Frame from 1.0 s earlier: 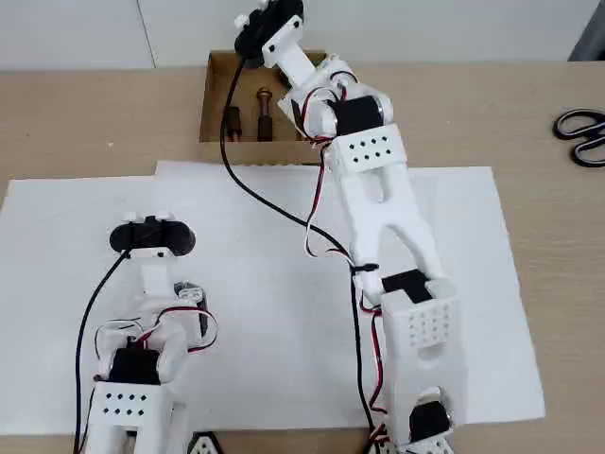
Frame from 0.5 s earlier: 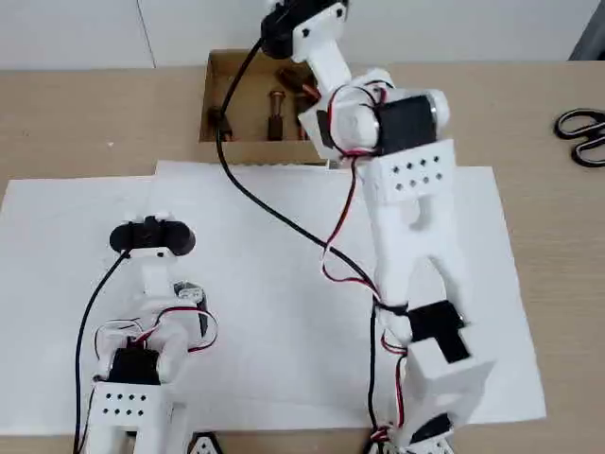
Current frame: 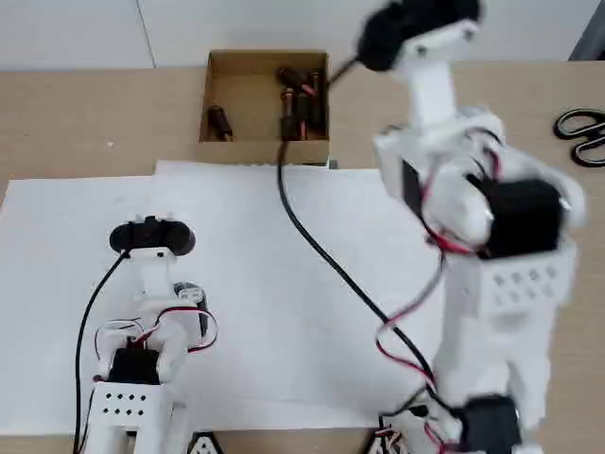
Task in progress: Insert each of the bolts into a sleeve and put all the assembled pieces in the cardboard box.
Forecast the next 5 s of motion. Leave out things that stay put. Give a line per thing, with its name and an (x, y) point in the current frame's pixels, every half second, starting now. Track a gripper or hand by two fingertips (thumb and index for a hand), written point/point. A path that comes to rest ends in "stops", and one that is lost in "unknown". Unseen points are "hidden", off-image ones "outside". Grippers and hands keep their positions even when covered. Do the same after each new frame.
right gripper: (406, 166)/(435, 158) (411, 218)/(435, 212) (416, 270)/(435, 266) (419, 301)/(434, 300) stops
human hand: outside outside outside outside outside outside (470, 270)/(444, 230) (520, 265)/(503, 232) outside outside outside

